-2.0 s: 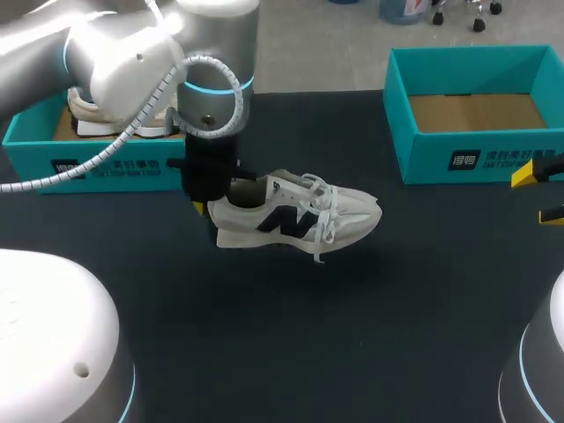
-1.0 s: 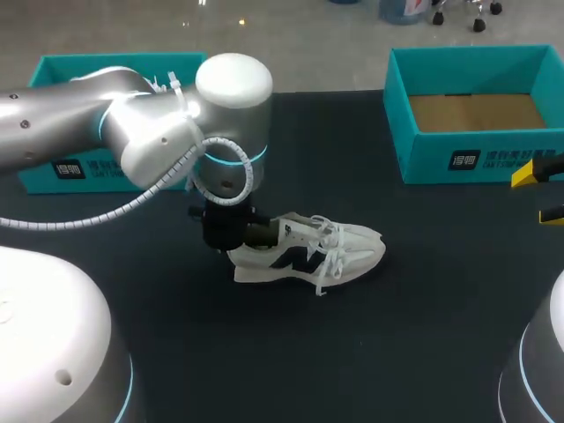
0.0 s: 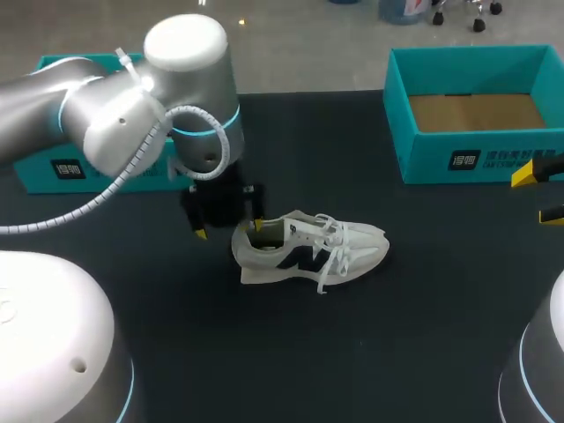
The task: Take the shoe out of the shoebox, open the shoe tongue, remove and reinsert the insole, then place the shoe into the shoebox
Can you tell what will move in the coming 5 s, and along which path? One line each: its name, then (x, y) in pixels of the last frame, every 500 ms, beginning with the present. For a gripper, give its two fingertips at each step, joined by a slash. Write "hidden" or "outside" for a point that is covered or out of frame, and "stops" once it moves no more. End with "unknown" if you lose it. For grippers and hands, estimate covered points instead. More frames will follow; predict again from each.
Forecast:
left gripper: (206, 240)/(258, 232) (202, 242)/(250, 220) (198, 239)/(240, 208) (188, 246)/(222, 210) (191, 243)/(219, 205) (198, 245)/(209, 204) (199, 257)/(204, 213) (197, 258)/(201, 216) (193, 258)/(198, 216) (192, 258)/(198, 218) (198, 257)/(204, 217)

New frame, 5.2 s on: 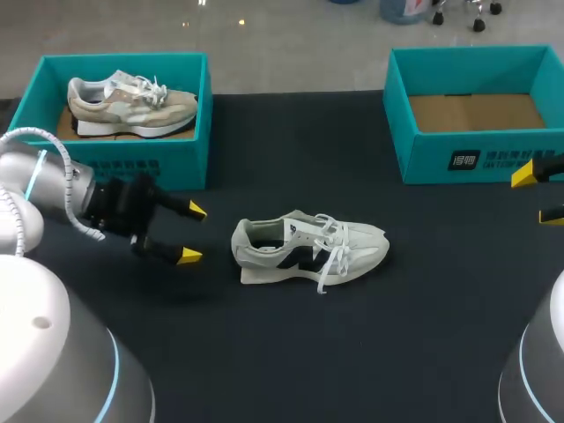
left gripper: (203, 256)/(207, 215) (220, 261)/(223, 222) (236, 265)/(237, 227) (248, 267)/(248, 229) (255, 268)/(255, 232) stops
right gripper: (512, 182)/(539, 219) (512, 182)/(539, 219) (512, 182)/(539, 219) (512, 182)/(539, 219) (512, 182)/(539, 219) (512, 182)/(539, 219) (512, 182)/(539, 219) (475, 158)/(508, 188) (430, 146)/(470, 171) (390, 168)/(436, 191) (350, 190)/(398, 208)

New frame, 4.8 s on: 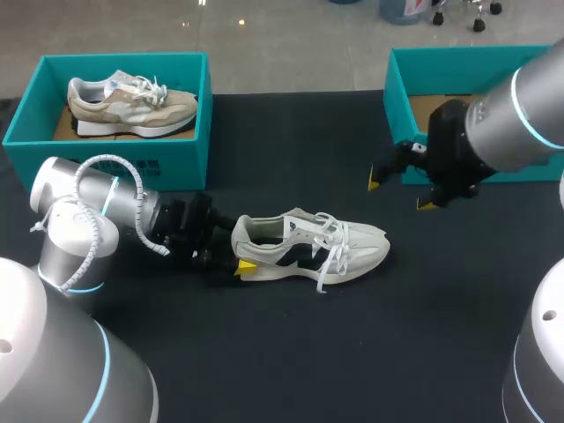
right gripper: (369, 189)/(417, 207) (329, 192)/(378, 209) (311, 195)/(361, 211) (301, 204)/(353, 219) (286, 220)/(341, 230) (284, 227)/(338, 230) (282, 235)/(335, 231) (281, 241)/(332, 232) (282, 245)/(330, 234) (286, 245)/(332, 232) (293, 238)/(340, 224)

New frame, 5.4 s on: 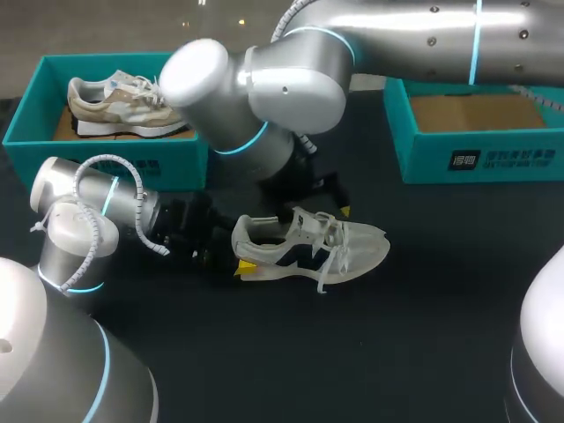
right gripper: (299, 232)/(347, 218) (312, 228)/(337, 221) (328, 225)/(349, 222) (342, 226)/(356, 225) (352, 228)/(366, 230) (343, 228)/(377, 233) (326, 223)/(374, 226) (300, 211)/(349, 201) (291, 219)/(327, 198) (289, 234)/(307, 204) (284, 244)/(290, 214)

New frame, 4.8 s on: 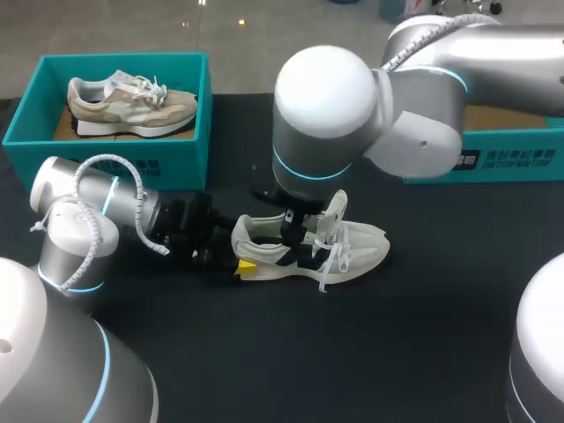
right gripper: (290, 246)/(298, 211) (275, 241)/(279, 219) (276, 244)/(279, 222) (280, 250)/(282, 228) (284, 257)/(286, 233) (288, 262)/(290, 238) (292, 262)/(293, 240) (292, 263)/(293, 243) (292, 261)/(293, 246) (293, 254)/(294, 241) (306, 240)/(307, 223)

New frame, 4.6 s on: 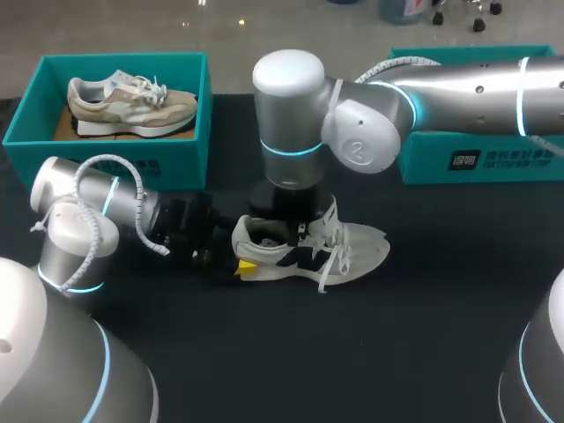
black insole with white logo: (308, 250) (308, 253) (308, 253) (308, 253) (308, 253) (308, 253) (308, 252) (309, 250) (309, 245) (309, 239) (292, 233)
right gripper: (293, 252)/(294, 240) (307, 238)/(309, 221) (298, 247)/(300, 228) (292, 256)/(293, 236) (290, 260)/(292, 240) (290, 258)/(292, 244) (290, 255)/(292, 245) (293, 249)/(293, 243) (298, 237)/(298, 231) (301, 224)/(301, 219) (285, 217)/(285, 212)

